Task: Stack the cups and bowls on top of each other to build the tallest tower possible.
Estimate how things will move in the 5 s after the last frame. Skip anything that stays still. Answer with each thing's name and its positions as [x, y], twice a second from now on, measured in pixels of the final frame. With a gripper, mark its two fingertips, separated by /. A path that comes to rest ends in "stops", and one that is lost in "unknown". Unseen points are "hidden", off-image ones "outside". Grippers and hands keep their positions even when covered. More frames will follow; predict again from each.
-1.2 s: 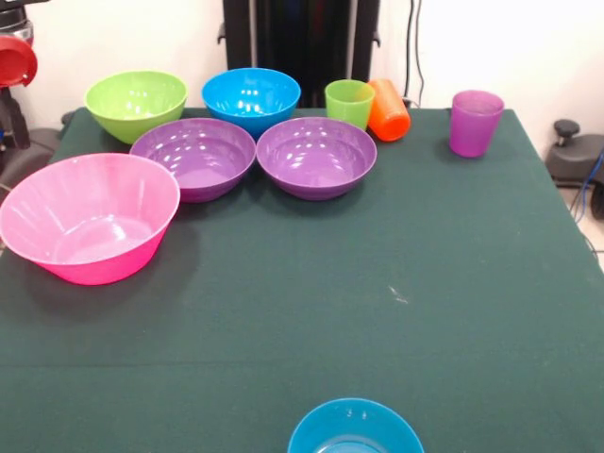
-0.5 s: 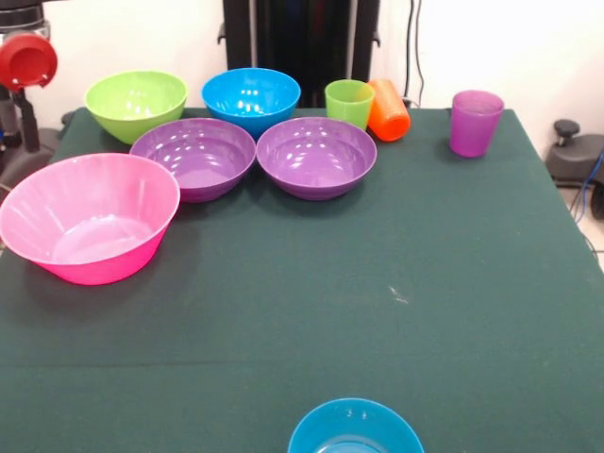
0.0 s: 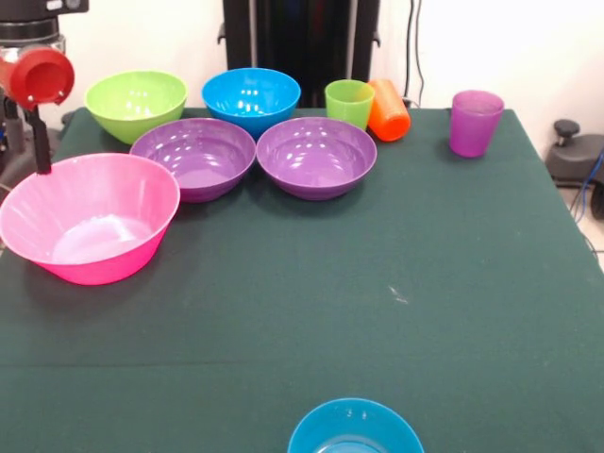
gripper: [42, 168]/[22, 152] [82, 211]/[61, 195] [147, 268]/[122, 249] [207, 321]/[183, 298] [245, 372]/[223, 344] [275, 408]/[254, 375] [328, 404]/[303, 369] [318, 369]/[295, 336] [271, 373]/[252, 342] [278, 400]/[259, 369] [297, 397]/[277, 367]

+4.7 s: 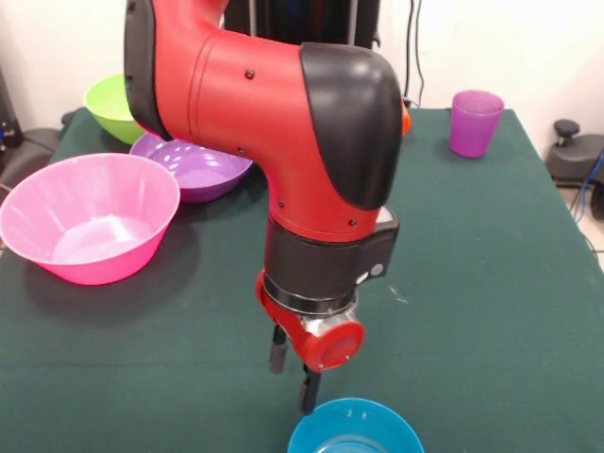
gripper: [291, 406]/[271, 375] [281, 365]/[262, 335] [161, 268]/[155, 242] [169, 287]/[161, 260] [214, 311]/[201, 283] [228, 352]/[212, 322] [248, 412]/[228, 379] [275, 440]/[255, 403] outside/[276, 426] outside/[337, 425] [395, 402]/[371, 365]

